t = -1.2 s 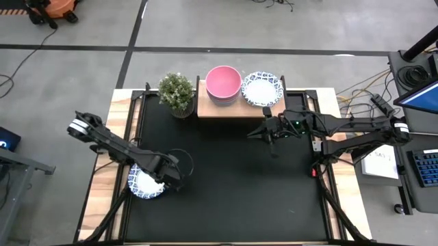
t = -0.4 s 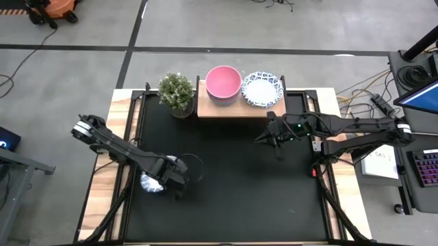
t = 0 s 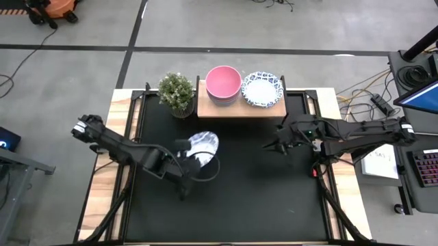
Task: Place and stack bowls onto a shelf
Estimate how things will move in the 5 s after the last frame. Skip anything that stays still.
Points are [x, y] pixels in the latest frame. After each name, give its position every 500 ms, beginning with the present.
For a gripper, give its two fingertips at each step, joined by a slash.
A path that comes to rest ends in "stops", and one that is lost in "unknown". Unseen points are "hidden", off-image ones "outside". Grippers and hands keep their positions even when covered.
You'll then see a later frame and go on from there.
blue and white patterned bowl: [200, 150] [231, 124] [250, 98] [254, 86] [258, 75] [261, 82] [263, 86] stops
left gripper: [193, 159]/[196, 162] [220, 137]/[223, 141] [240, 115]/[244, 118] [246, 103]/[249, 106] [251, 92]/[255, 95] [252, 89]/[259, 97] [246, 83]/[260, 102] [226, 89]/[243, 117] [206, 101]/[222, 131] [203, 112]/[213, 132] [200, 123]/[204, 134]
right gripper: [264, 149]/[262, 146] [278, 152]/[274, 149] [289, 156]/[285, 126] [291, 156]/[287, 126] [293, 156]/[288, 126] [290, 151]/[286, 123] [281, 137]/[280, 115] [274, 131]/[274, 106] [269, 128]/[269, 101] [264, 125]/[266, 101] [259, 121]/[263, 102]

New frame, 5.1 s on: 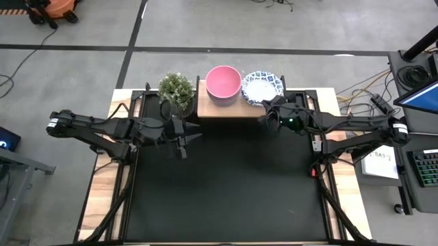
left gripper: [200, 126]/[202, 135] [186, 138]/[187, 144] [174, 136]/[174, 142] [169, 137]/[169, 142] [174, 143]/[174, 148] [176, 145]/[176, 150] stops
right gripper: [258, 120]/[263, 102] [261, 132]/[261, 130] [275, 132]/[275, 130] [282, 135]/[282, 133] [278, 141]/[278, 139] stops

